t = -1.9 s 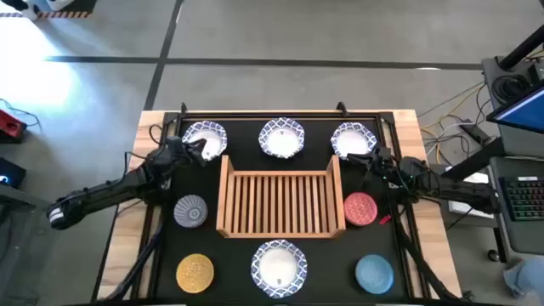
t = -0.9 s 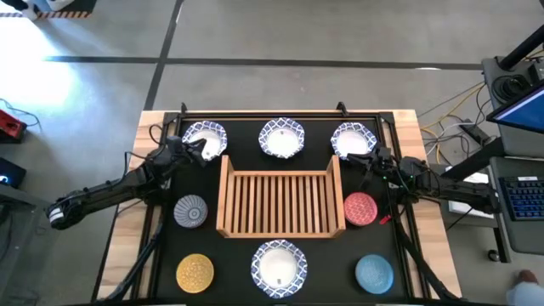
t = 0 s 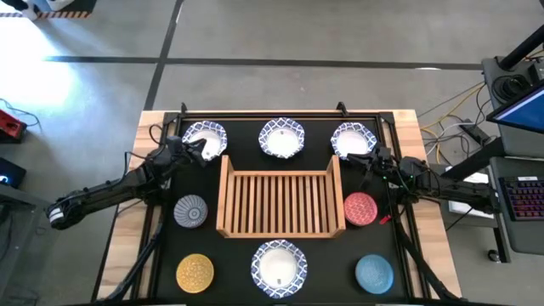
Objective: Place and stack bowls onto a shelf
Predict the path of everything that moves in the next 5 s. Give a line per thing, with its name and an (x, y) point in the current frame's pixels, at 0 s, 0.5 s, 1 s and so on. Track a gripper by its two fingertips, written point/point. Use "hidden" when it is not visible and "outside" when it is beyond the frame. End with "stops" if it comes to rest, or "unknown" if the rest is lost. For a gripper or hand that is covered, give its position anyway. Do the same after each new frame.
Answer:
right gripper: (348, 155)/(348, 157) (348, 155)/(348, 157) (348, 155)/(348, 157) (349, 153)/(349, 155) (349, 151)/(349, 154) (359, 139)/(358, 141) (366, 136)/(367, 150) (371, 141)/(367, 157) (367, 143)/(357, 154) (359, 139)/(348, 147) (354, 136)/(341, 142)

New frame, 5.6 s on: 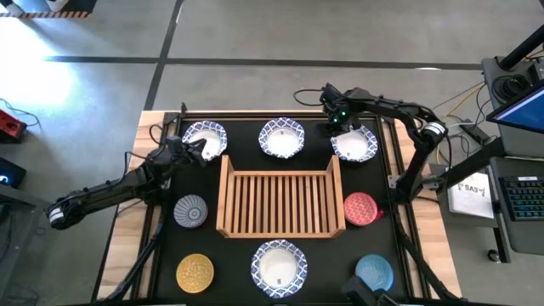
blue and white patterned bowl: (354, 142) (355, 142) (356, 143) (357, 143) (343, 131) (319, 135) (299, 157) (296, 184) (306, 195) stops
right gripper: (347, 133)/(333, 135) (346, 135)/(334, 138) (346, 138)/(334, 141) (345, 139)/(338, 141) (334, 130)/(330, 132) (317, 139)/(313, 141) (302, 165)/(299, 168) (303, 195)/(300, 198) (310, 210)/(307, 213) (310, 211)/(309, 216) (309, 207)/(305, 214)

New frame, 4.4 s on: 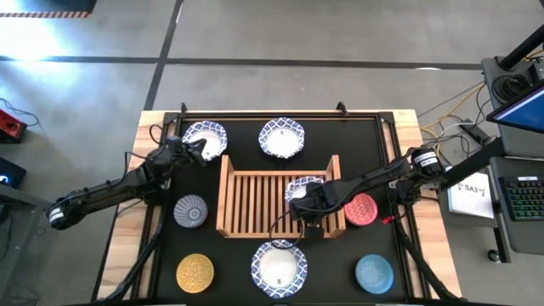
blue and white patterned bowl: (281, 138) (281, 138) (281, 138) (281, 138) (281, 138) (281, 149) (280, 160) (286, 174) (298, 188) (305, 194) (309, 196)
right gripper: (310, 212)/(309, 215) (310, 211)/(309, 218) (302, 190)/(292, 197) (289, 158)/(282, 167) (285, 150)/(283, 159) (286, 161)/(284, 167) (287, 171)/(285, 176) (294, 186)/(292, 190) (306, 203)/(305, 207) (313, 208)/(312, 212) (316, 209)/(317, 214)

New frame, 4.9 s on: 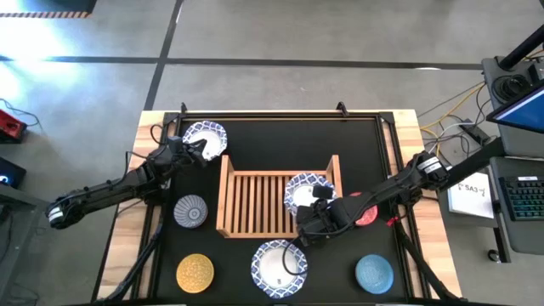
blue and white patterned bowl: (279, 269) (279, 269) (279, 269) (279, 269) (279, 269) (279, 269) (279, 269) (283, 254) (288, 235) (293, 219) (299, 211)
right gripper: (316, 209)/(316, 213) (316, 209)/(318, 216) (312, 207)/(318, 218) (303, 221)/(311, 225) (294, 236)/(304, 232) (290, 245)/(298, 239) (288, 251)/(293, 244) (292, 236)/(296, 230) (298, 217)/(302, 212) (304, 201)/(306, 196) (306, 193)/(308, 188)

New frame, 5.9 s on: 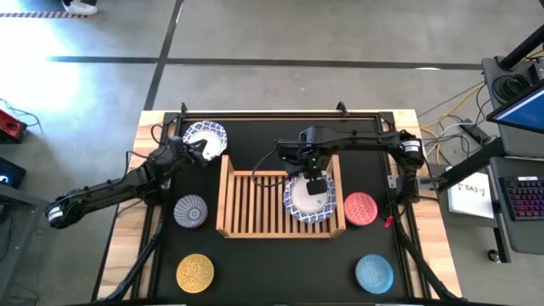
blue and white patterned bowl: (205, 140) (205, 140) (205, 140) (205, 140) (205, 140) (205, 140) (205, 140) (204, 139) (207, 136) (229, 137) (252, 138)
left gripper: (207, 139)/(207, 142) (207, 139)/(207, 142) (207, 139)/(207, 142) (207, 139)/(207, 142) (211, 139)/(212, 142) (199, 142)/(208, 155) (204, 145)/(206, 159) (208, 147)/(207, 158) (212, 148)/(212, 151) (227, 146)/(228, 149) (242, 144)/(243, 148)
right gripper: (309, 179)/(310, 174) (307, 179)/(309, 173) (306, 178)/(310, 169) (304, 174)/(309, 165) (299, 163)/(305, 155) (299, 163)/(305, 155) (299, 163)/(305, 155) (299, 163)/(305, 155) (299, 163)/(305, 155) (295, 160)/(303, 158) (292, 158)/(302, 161)

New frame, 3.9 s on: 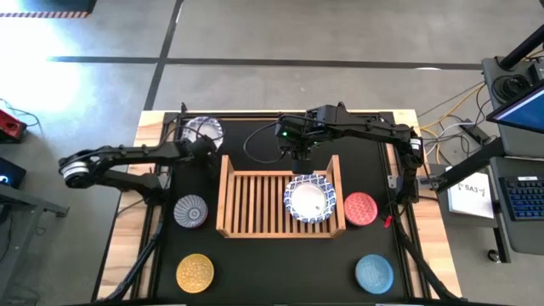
blue and white patterned bowl: (202, 136) (225, 137) (247, 138) (269, 139) (278, 154) (280, 154) (284, 157) (288, 160) (297, 161) (311, 173) (308, 192)
left gripper: (209, 148)/(209, 151) (224, 146)/(225, 150) (239, 145)/(240, 148) (254, 143)/(256, 146) (259, 156)/(260, 160) (260, 153)/(263, 161) (262, 148)/(263, 165) (261, 149)/(262, 167) (262, 149)/(262, 166) (266, 149)/(259, 162) (255, 134)/(250, 150)
right gripper: (299, 163)/(305, 155) (296, 161)/(304, 158) (293, 158)/(302, 160) (290, 156)/(301, 163) (288, 154)/(299, 163) (289, 157)/(295, 162) (291, 159)/(295, 162) (294, 162)/(298, 165) (301, 166)/(304, 169) (310, 180)/(313, 183) (311, 199)/(314, 201)

